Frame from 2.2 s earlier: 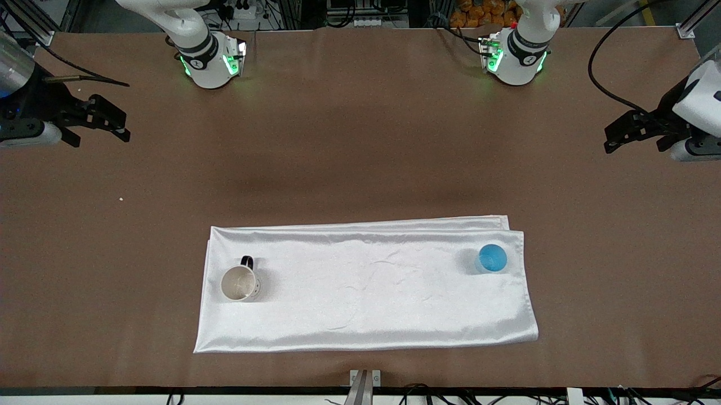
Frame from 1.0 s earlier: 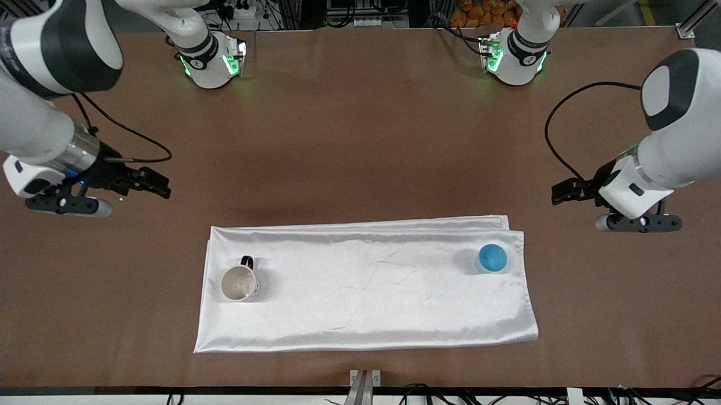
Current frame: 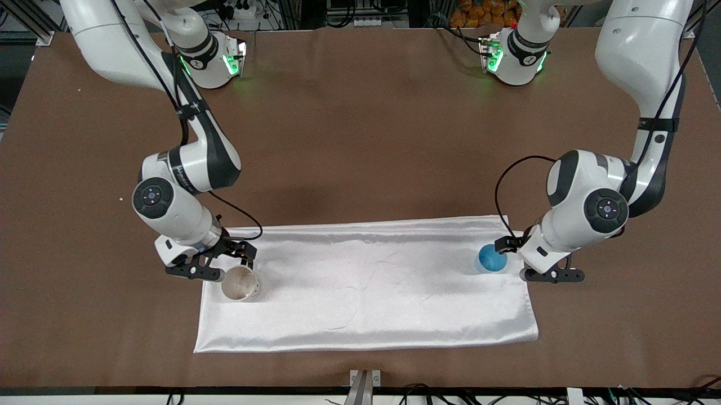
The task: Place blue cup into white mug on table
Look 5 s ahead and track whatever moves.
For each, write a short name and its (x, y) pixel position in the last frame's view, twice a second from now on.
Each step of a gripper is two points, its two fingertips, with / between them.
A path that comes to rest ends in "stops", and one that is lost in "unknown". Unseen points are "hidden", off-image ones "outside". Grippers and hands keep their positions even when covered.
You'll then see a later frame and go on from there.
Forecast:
white mug with black handle: (240, 281) (240, 281) (240, 281) (240, 285) (239, 290) (234, 293) (233, 278) (247, 246) (277, 218) (305, 191) (326, 171)
blue cup: (491, 259) (491, 259) (491, 259) (491, 259) (492, 260) (496, 263) (499, 266) (499, 266) (496, 263) (490, 259) (475, 254)
robot's left gripper: (501, 251)/(534, 252) (492, 257)/(523, 257) (498, 260)/(512, 259) (503, 260)/(504, 260) (504, 261)/(505, 261) (507, 264)/(508, 264) (511, 267)/(512, 267) (514, 267)/(515, 267) (512, 265)/(513, 265) (504, 260)/(506, 260) (486, 254)/(487, 255)
robot's right gripper: (218, 255)/(249, 259) (225, 259)/(256, 263) (233, 262)/(263, 265) (233, 269)/(263, 272) (239, 276)/(257, 278) (245, 281)/(247, 281) (237, 260)/(239, 260) (238, 223)/(241, 223) (268, 201)/(270, 201) (312, 173)/(315, 173) (338, 151)/(340, 151)

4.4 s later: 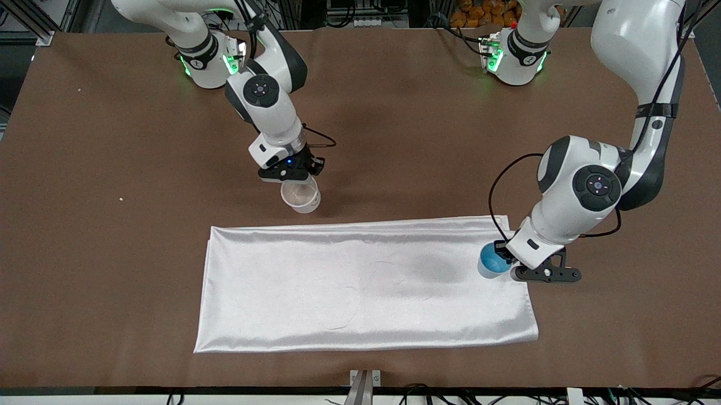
white mug with black handle: (301, 195) (322, 175) (338, 159) (334, 163) stops
blue cup: (493, 260) (478, 255) (464, 249) (453, 239) (438, 226) (413, 212) (382, 195) (358, 175) (338, 155) (331, 150) (332, 158)
robot's left gripper: (508, 261)/(509, 261) (488, 255)/(489, 255) (481, 252)/(483, 252) (467, 241)/(469, 241) (454, 227)/(455, 227) (431, 212)/(432, 212) (397, 190)/(398, 190) (371, 170)/(372, 170) (348, 148)/(349, 148) (342, 142)/(343, 141) (341, 146)/(342, 146)
robot's right gripper: (307, 178)/(309, 178) (333, 157)/(335, 157) (343, 145)/(345, 145) (339, 150)/(341, 150) (334, 149)/(355, 154) (315, 156)/(345, 167) (241, 208)/(274, 215) (183, 229)/(217, 233) (171, 233)/(205, 234) (155, 236)/(189, 233) (163, 225)/(196, 222)

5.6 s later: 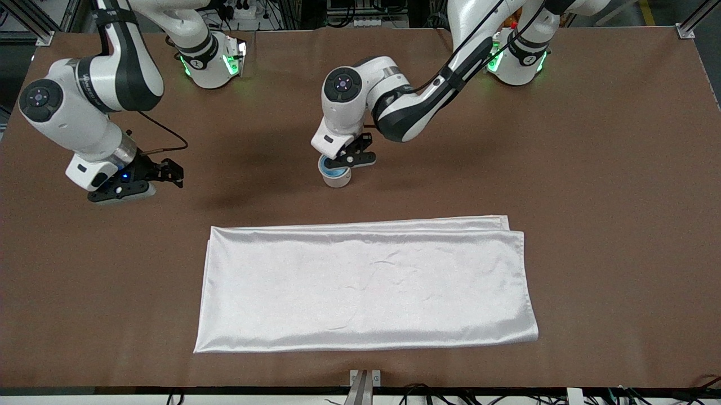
robot's left gripper: (339, 154)/(350, 152) (330, 166)/(363, 160) (382, 169)/(422, 164) (463, 174)/(506, 170) (542, 176)/(589, 176) (593, 168)/(643, 170) (603, 160)/(652, 161) (605, 156)/(654, 156) (604, 155)/(653, 156) (600, 155)/(648, 156) (598, 149)/(646, 150)
robot's right gripper: (146, 192)/(180, 185) (132, 186)/(167, 178) (100, 175)/(140, 167) (64, 167)/(111, 159) (46, 151)/(97, 143) (54, 142)/(103, 138) (68, 137)/(112, 134) (63, 137)/(109, 135) (63, 138)/(108, 135) (66, 141)/(111, 139) (73, 147)/(116, 145)

